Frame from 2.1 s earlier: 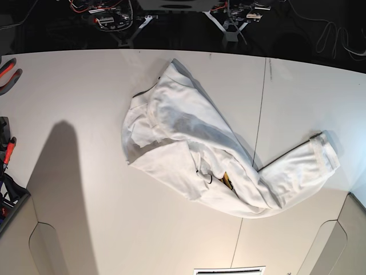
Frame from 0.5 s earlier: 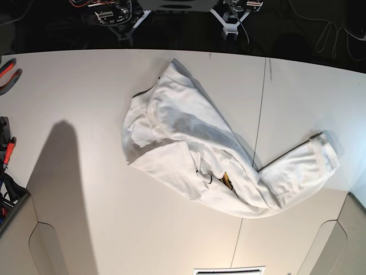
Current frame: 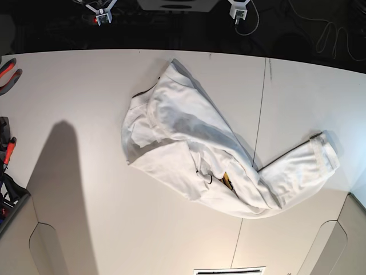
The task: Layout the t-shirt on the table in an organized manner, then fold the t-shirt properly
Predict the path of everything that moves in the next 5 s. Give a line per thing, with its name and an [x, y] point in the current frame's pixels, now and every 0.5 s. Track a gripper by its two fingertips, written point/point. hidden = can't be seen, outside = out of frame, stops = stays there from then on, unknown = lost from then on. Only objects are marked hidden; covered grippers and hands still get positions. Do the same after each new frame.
white printed t-shirt: [214, 152] [214, 152] [214, 152] [214, 152] [214, 152] [214, 152] [215, 153] [216, 160] [212, 176] stops
robot's left gripper: outside outside [269, 21]/[268, 21] [274, 65]/[274, 65] [268, 115]/[268, 115] [263, 122]/[262, 122] [259, 123]/[258, 122] stops
robot's right gripper: outside outside outside [113, 55]/[113, 55] [104, 157]/[104, 157] [142, 156]/[129, 175] [171, 148]/[166, 168] [178, 176]/[177, 179] [158, 225]/[157, 225] [168, 209]/[158, 221] [152, 194]/[139, 210]

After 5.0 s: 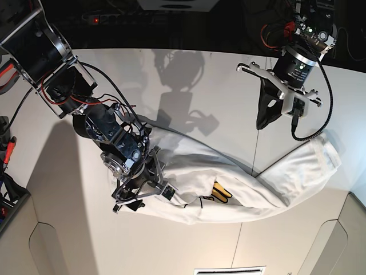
white printed t-shirt: [211, 178] [211, 178] [211, 178] [211, 178] [210, 178] [210, 178] [199, 177] [186, 176] [183, 176] stops
robot's left gripper: [259, 123]/[258, 122] [259, 123]/[258, 122] [257, 124]/[256, 124] [257, 125]/[256, 125] [248, 136]/[247, 135] [252, 170]/[252, 170] [295, 170]/[294, 170] [309, 171]/[297, 166] [313, 156]/[301, 154] [304, 156]/[298, 155] [307, 155]/[295, 152]
robot's right gripper: [152, 194]/[139, 210] [147, 207]/[145, 210] [147, 274]/outside [127, 269]/[126, 269] [140, 207]/[140, 207] [156, 158]/[156, 159] [113, 133]/[113, 134] [99, 144]/[95, 149] stops

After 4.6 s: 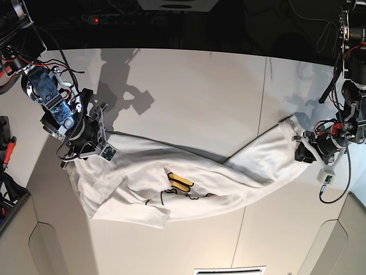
white printed t-shirt: [182, 176] [182, 176] [181, 174] [181, 168] [185, 160] [193, 162] [194, 160] stops
robot's left gripper: [305, 157]/[297, 155] [306, 155]/[295, 151] [295, 162]/[293, 161] [298, 130]/[297, 128] [307, 129]/[306, 127] [331, 163]/[330, 161] [332, 157]/[322, 145] [345, 144]/[333, 135] [337, 144]/[325, 137] [336, 144]/[334, 144] [309, 143]/[308, 142]
robot's right gripper: [98, 143]/[95, 149] [98, 143]/[95, 149] [98, 144]/[94, 150] [92, 148]/[87, 153] [79, 156]/[74, 160] [63, 165]/[60, 167] [71, 161]/[69, 163] [115, 161]/[112, 163] [116, 161]/[113, 163] [116, 161]/[113, 163] [113, 159]/[110, 161]

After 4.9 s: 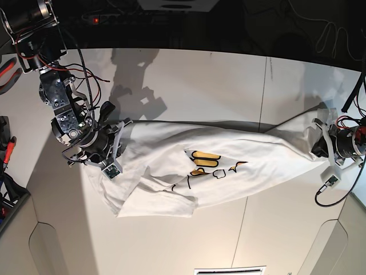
white printed t-shirt: [194, 161] [202, 155] [209, 150] [215, 145] [215, 145] [216, 144] [218, 144] [219, 143] [223, 142] [229, 141] [227, 138]
robot's left gripper: [317, 148]/[316, 148] [309, 91]/[308, 91] [327, 63]/[327, 61] [334, 78]/[333, 77] [333, 79]/[332, 78] [333, 79]/[332, 78] [354, 92]/[344, 82] outside/[365, 117] [306, 91]/[305, 91] [324, 88]/[324, 88] [327, 97]/[326, 97]
robot's right gripper: [114, 160]/[111, 162] [97, 164]/[95, 164] [89, 165]/[88, 166] [119, 183]/[107, 195] [171, 157]/[162, 175] [171, 170]/[162, 188] [157, 174]/[147, 190] [99, 215]/[89, 221] [104, 161]/[104, 161] [95, 132]/[94, 132] [86, 108]/[86, 108]

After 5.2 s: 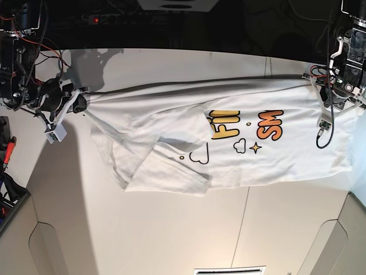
white printed t-shirt: [224, 136] [217, 133] [212, 131] stops
robot's left gripper: [325, 93]/[325, 93] [314, 84]/[313, 83] [301, 94]/[300, 93] stops
robot's right gripper: [73, 101]/[73, 101] [50, 112]/[50, 112] [109, 159]/[97, 171] [130, 172]/[121, 186] [133, 159]/[127, 174] [139, 151]/[133, 167] [131, 150]/[127, 162] [137, 155]/[133, 166] [136, 158]/[133, 168] [137, 166]/[132, 179] [136, 169]/[131, 181]

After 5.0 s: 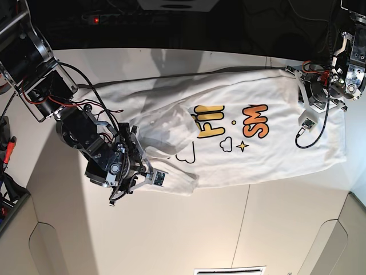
white printed t-shirt: [212, 131] [212, 131] [209, 134] [205, 139] [205, 139] [205, 140] stops
robot's left gripper: [301, 94]/[300, 94] [301, 94]/[300, 94] [301, 94]/[300, 94] [301, 94]/[300, 94] [300, 94]/[300, 94] [299, 93]/[298, 93] [299, 94]/[298, 93] [299, 94]/[298, 93] [299, 94]/[298, 93] [315, 110]/[306, 104] [345, 159]/[335, 156]
robot's right gripper: [136, 169]/[131, 181] [142, 169]/[138, 177] [137, 205]/[136, 206] [131, 264]/outside [97, 233]/[79, 241] [111, 195]/[96, 190] [112, 189]/[94, 189] [107, 199]/[89, 198] [113, 185]/[96, 184] [111, 183]/[110, 183] [105, 173]/[104, 173]

